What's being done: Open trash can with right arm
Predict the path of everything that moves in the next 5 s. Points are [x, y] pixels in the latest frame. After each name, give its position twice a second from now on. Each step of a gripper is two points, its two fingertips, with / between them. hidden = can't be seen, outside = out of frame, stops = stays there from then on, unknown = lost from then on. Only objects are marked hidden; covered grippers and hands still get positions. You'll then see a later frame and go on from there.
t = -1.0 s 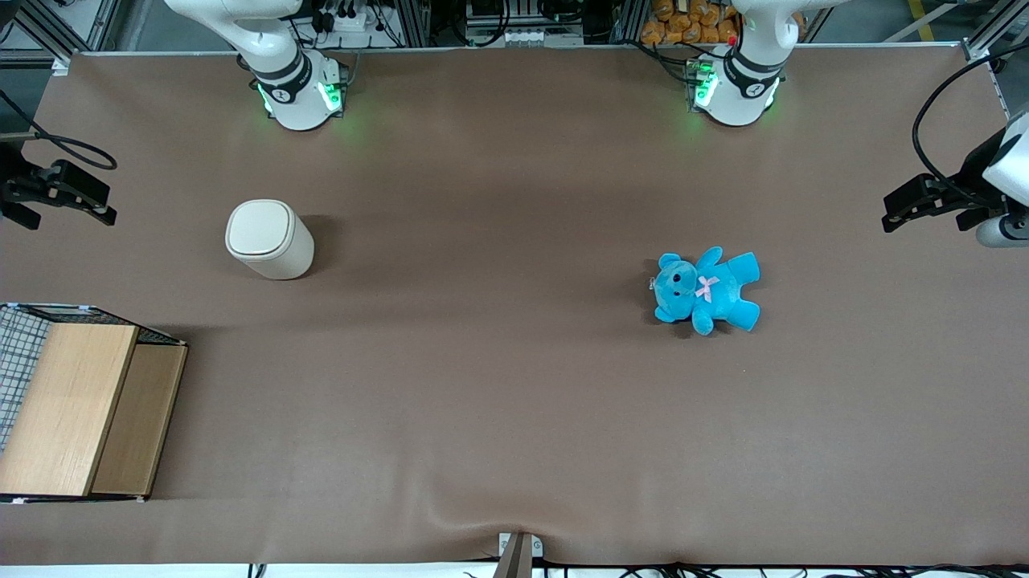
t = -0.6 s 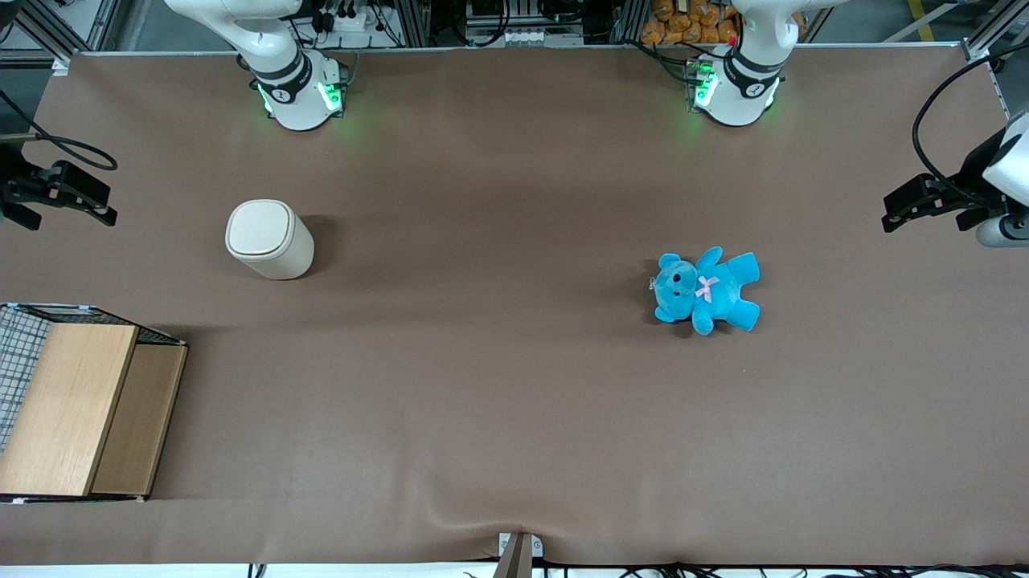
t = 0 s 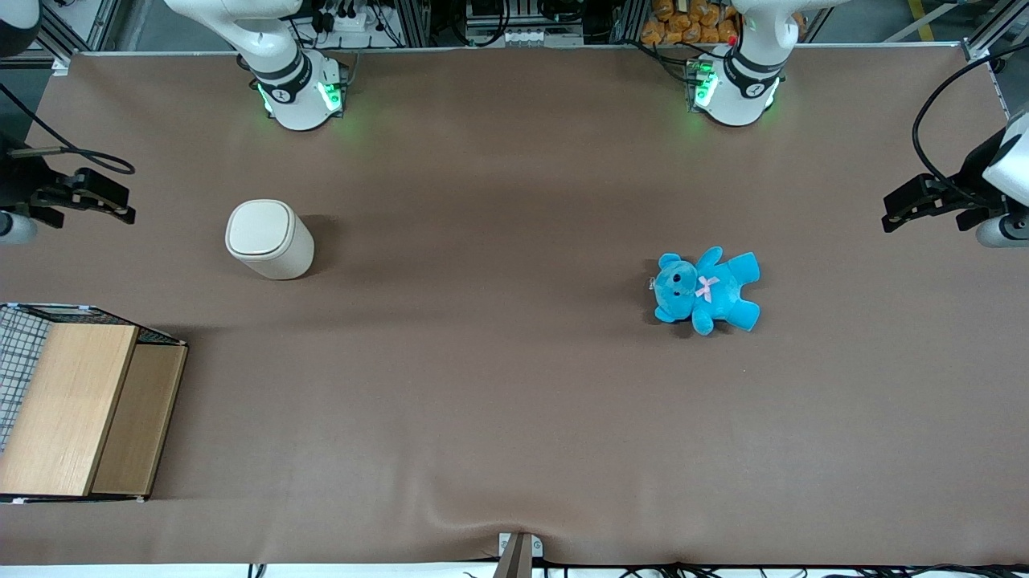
left gripper: [133, 217]/[127, 196] [160, 216]/[154, 201] [180, 206]/[177, 194] [199, 207]/[196, 197] [216, 211]/[214, 203] [233, 216]/[231, 210] [240, 223]/[239, 216] [242, 226]/[241, 219] [239, 221]/[238, 214] [238, 215]/[236, 207] [237, 210]/[234, 199]

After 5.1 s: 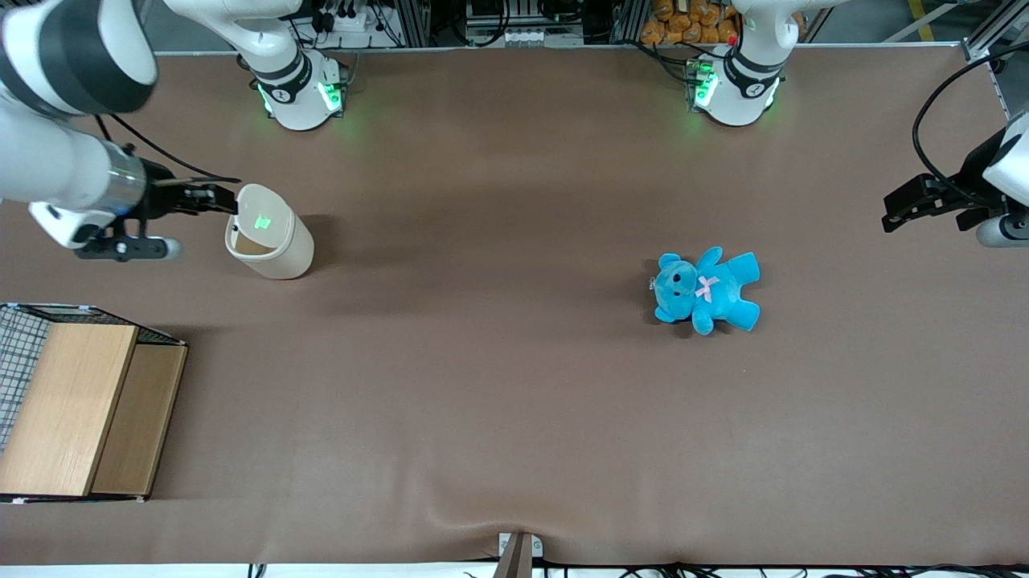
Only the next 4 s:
left gripper: [236, 209]/[233, 198] [181, 206]/[174, 188] [125, 177]/[117, 152] [120, 179]/[112, 152] [119, 182]/[110, 155] [117, 186]/[109, 157] [117, 189]/[109, 161] stops

